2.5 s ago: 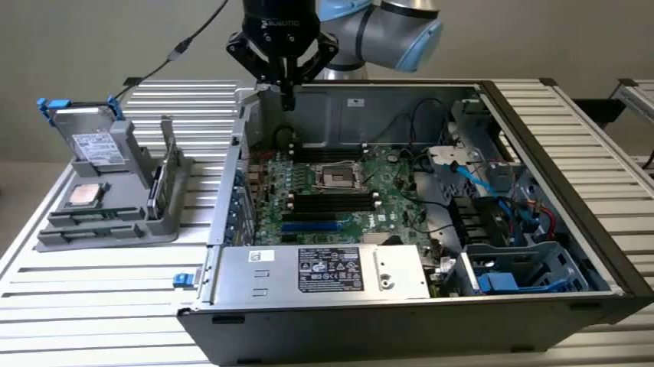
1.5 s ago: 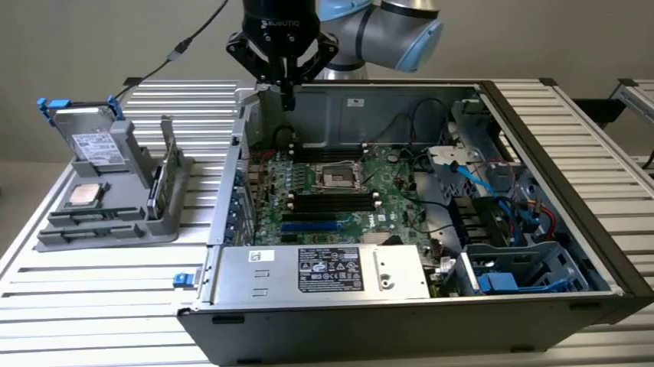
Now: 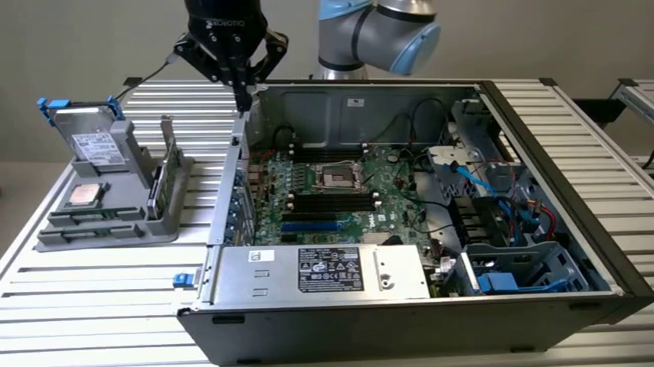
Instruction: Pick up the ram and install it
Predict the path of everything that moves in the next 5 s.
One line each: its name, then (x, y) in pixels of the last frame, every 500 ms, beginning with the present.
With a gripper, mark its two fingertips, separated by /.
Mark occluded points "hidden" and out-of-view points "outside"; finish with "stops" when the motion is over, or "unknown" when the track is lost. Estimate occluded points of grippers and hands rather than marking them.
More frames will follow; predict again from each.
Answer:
gripper: (245, 109)/(245, 109) (228, 109)/(228, 109) (210, 110)/(210, 110) (193, 111)/(193, 111) (175, 112)/(175, 112) (158, 113)/(158, 113) (140, 116)/(140, 116) (122, 119)/(122, 119) (106, 123)/(106, 123) (92, 127)/(92, 127) (79, 133)/(79, 133)

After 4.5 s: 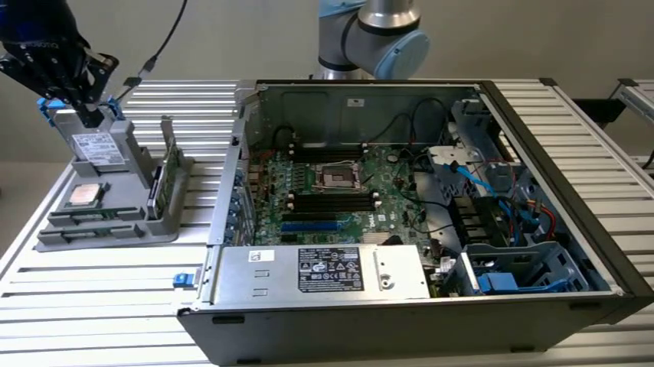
gripper: (92, 127)/(92, 127) (79, 133)/(79, 133) (66, 139)/(66, 139) (59, 146)/(59, 146) (57, 151)/(57, 151) stops

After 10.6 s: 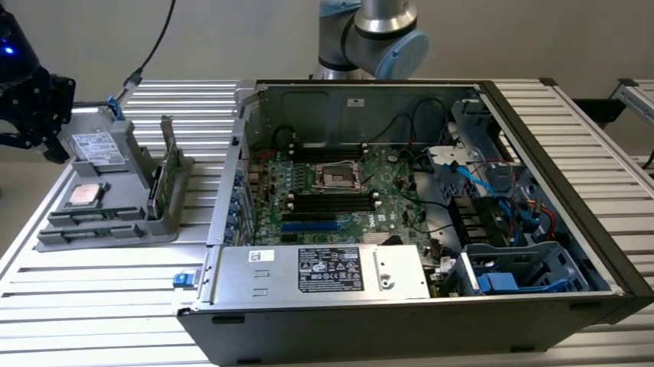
gripper: (55, 165)/(55, 165) (55, 166)/(55, 166) (56, 167)/(56, 167) (56, 168)/(56, 168) (57, 169)/(57, 170) (57, 170)/(57, 170) (58, 168)/(56, 172) (61, 165)/(54, 177) (64, 169)/(56, 183) (67, 174)/(59, 188) (67, 179)/(59, 192)

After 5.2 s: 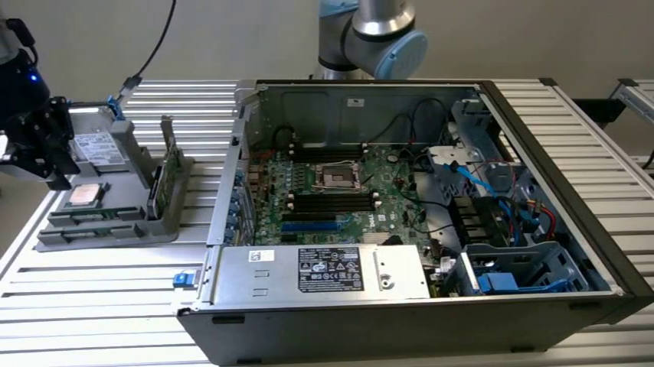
gripper: (66, 180)/(59, 194) (66, 185)/(59, 199) (67, 191)/(59, 205) (68, 197)/(61, 211) (70, 203)/(63, 217) (72, 208)/(65, 222) (75, 213)/(68, 227) (77, 217)/(71, 231) (80, 221)/(73, 235) (83, 224)/(77, 239) (85, 228)/(80, 242)

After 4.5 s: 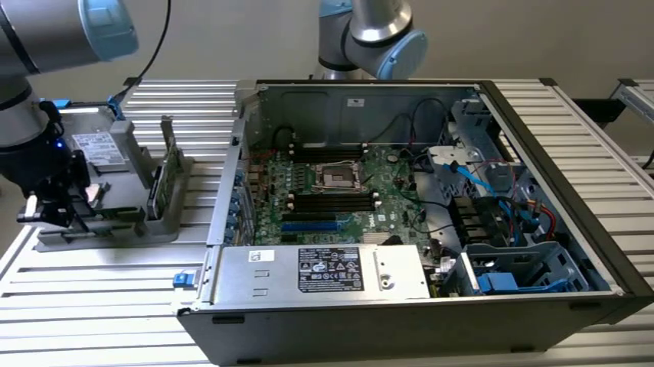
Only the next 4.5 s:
gripper: (83, 224)/(77, 239) (85, 228)/(80, 242) (88, 231)/(82, 245) (90, 233)/(84, 248) (90, 233)/(84, 248) (88, 237)/(86, 244) stops

